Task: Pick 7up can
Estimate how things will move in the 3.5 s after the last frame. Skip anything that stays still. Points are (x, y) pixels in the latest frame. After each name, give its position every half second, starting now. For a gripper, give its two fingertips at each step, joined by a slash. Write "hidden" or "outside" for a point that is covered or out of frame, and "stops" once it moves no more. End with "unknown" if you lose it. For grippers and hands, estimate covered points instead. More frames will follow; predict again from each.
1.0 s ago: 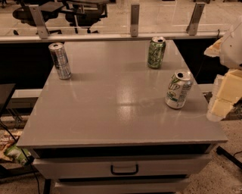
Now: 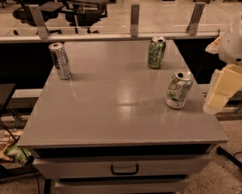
white and green 7up can: (179, 90) (179, 90) (179, 90) (179, 90) (178, 91) (178, 91) (178, 77) (178, 63)
robot gripper: (208, 111)/(207, 50) (197, 106)/(202, 52) (186, 104)/(196, 57) (180, 105)/(192, 61) (176, 100)/(184, 71) (174, 95)/(179, 80) (175, 80)/(180, 65) (175, 67)/(181, 52)

